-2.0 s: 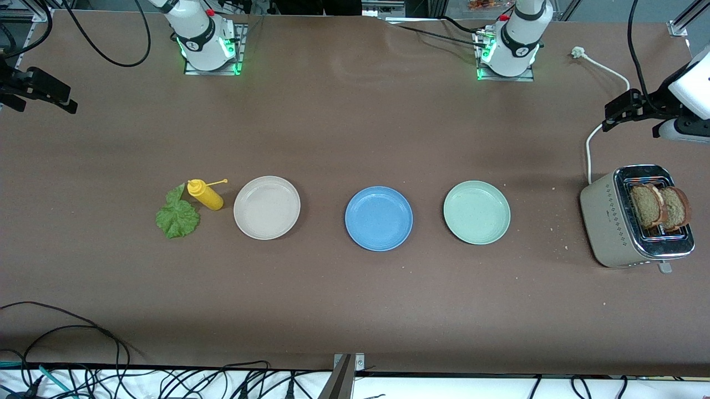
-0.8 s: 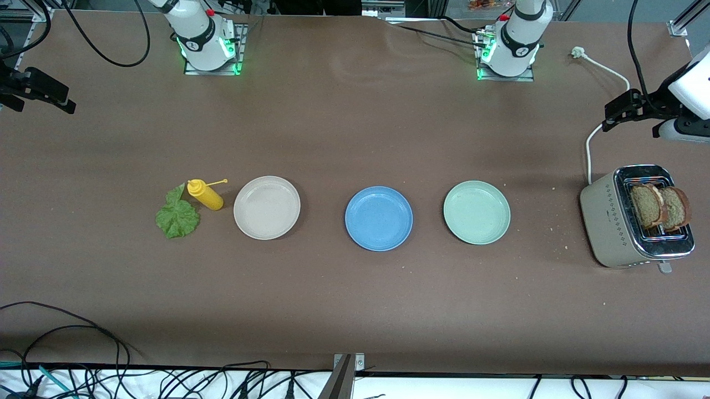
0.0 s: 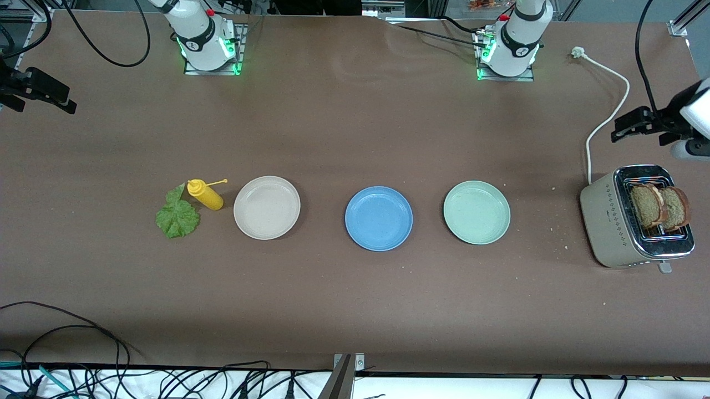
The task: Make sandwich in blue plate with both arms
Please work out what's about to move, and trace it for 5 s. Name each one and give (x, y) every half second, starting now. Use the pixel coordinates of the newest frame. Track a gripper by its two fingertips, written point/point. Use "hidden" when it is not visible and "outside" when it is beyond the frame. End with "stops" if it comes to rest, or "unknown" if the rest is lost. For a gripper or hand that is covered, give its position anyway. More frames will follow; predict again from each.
slice of brown bread: (647, 207) (647, 207) (647, 207) (647, 207) (647, 207) (645, 207) (645, 205) (653, 181) (597, 184) (517, 193) (428, 204)
robot's left gripper: (613, 137)/(658, 140) (628, 159)/(667, 158) (651, 192)/(695, 189) (638, 211)/(678, 208) (640, 210)/(678, 207) (647, 209)/(661, 208) (651, 205)/(657, 204) (673, 175)/(677, 175) (632, 178)/(636, 179) (535, 185)/(538, 186) (438, 205)/(440, 206)

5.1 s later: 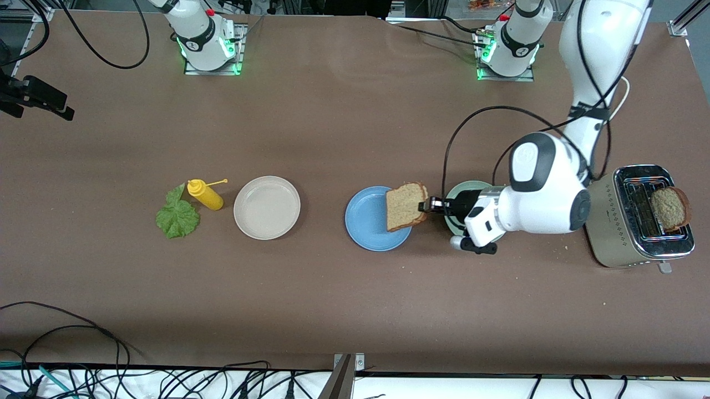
slice of brown bread: (406, 206) (389, 207) (375, 213) (376, 215) (382, 219) stops
robot's left gripper: (421, 206)/(423, 206) (401, 202)/(403, 203) (385, 212)/(388, 212) (388, 215)/(390, 215) (392, 225)/(404, 226) (429, 247)/(451, 245) (459, 237)/(480, 234) (524, 209)/(554, 213) (563, 168)/(603, 173) (578, 128)/(623, 127) (579, 123)/(625, 119)
robot's right gripper: (23, 113)/(70, 116) (23, 113)/(70, 116) (22, 113)/(70, 116) (22, 113)/(69, 116) (22, 113)/(69, 116) (23, 113)/(70, 116) (56, 151)/(98, 154) (101, 196)/(136, 198) (136, 210)/(166, 213) (155, 204)/(181, 206) (169, 204)/(176, 205)

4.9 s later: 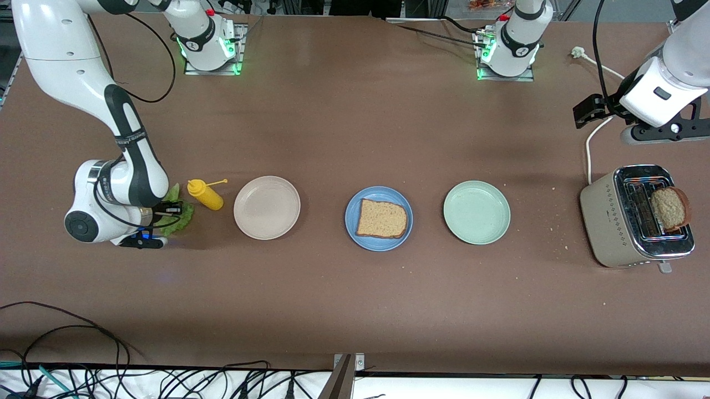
green lettuce leaf: (173, 213) (167, 212) (159, 202) (177, 193) (275, 193) (334, 201) (358, 206) (368, 208) (369, 214) (371, 220) (372, 225)
robot's left gripper: (579, 124)/(625, 120) (591, 123)/(637, 118) (598, 116)/(644, 110) (619, 116)/(665, 108) (608, 116)/(652, 110) stops
robot's right gripper: (167, 204)/(179, 205) (167, 210)/(170, 210) (140, 205)/(143, 205) (177, 188)/(181, 188) (278, 182)/(281, 182) (332, 198)/(335, 198) (355, 207)/(358, 206) (359, 203)/(368, 201) (347, 205)/(377, 198) (284, 199)/(319, 194) (198, 197)/(236, 185)

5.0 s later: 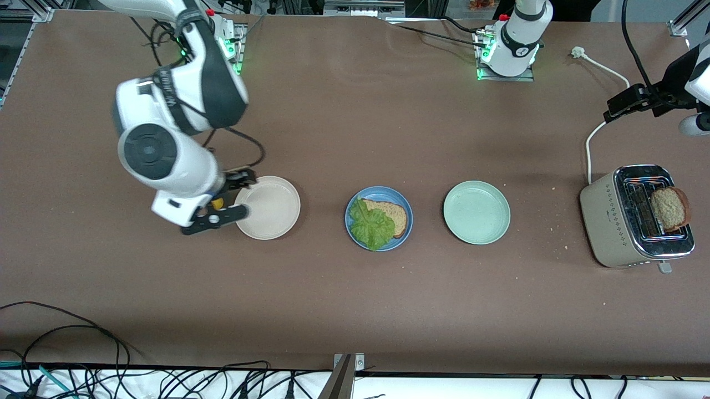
yellow mustard squeeze bottle: (205, 195) (205, 195) (205, 195) (205, 195) (205, 195) (205, 195) (206, 196) (206, 199) (208, 204) (228, 208) (247, 199)
robot's right gripper: (206, 197)/(244, 186) (132, 201)/(163, 180) (123, 207)/(138, 180) (145, 209)/(149, 178) (163, 210)/(162, 179) (192, 211)/(188, 181) (205, 206)/(201, 180) (206, 199)/(204, 191) (209, 205)/(208, 200) (221, 210)/(221, 207) (253, 207)/(253, 204)

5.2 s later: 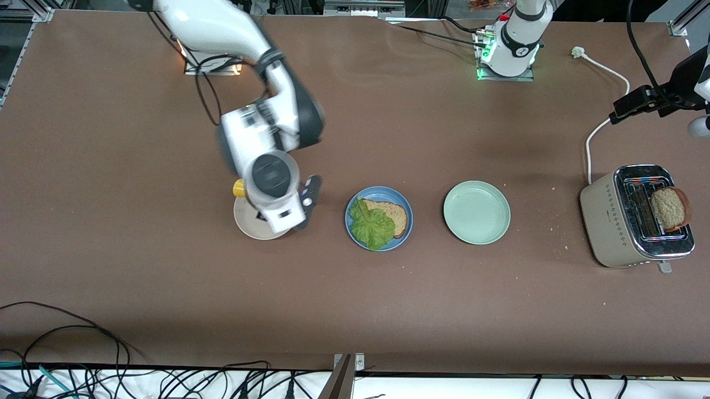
slice of brown bread: (670, 208) (670, 208) (670, 208) (670, 208) (670, 208) (670, 208) (670, 208) (670, 208) (671, 209) (672, 209) (682, 195)
yellow mustard squeeze bottle: (255, 191) (297, 172) (298, 177) (290, 181) (261, 187) (228, 191) (194, 194) (178, 194) (184, 194) (189, 196) (194, 191)
robot's left gripper: (613, 119)/(657, 112) (613, 119)/(657, 113) (613, 119)/(657, 113) (614, 122)/(658, 115) (627, 150)/(666, 140) (653, 172)/(692, 164) (682, 191)/outside (675, 202)/outside (674, 207)/(693, 205) (681, 208)/(685, 208) (704, 191)/(708, 191)
robot's right gripper: (270, 199)/(271, 196) (307, 178)/(308, 175) (307, 182)/(307, 180) (300, 186)/(301, 184) (273, 197)/(273, 194) (223, 206)/(223, 203) (189, 198)/(189, 195) (178, 193)/(176, 190) (185, 191)/(184, 188) (189, 195)/(188, 192) (194, 190)/(194, 187)

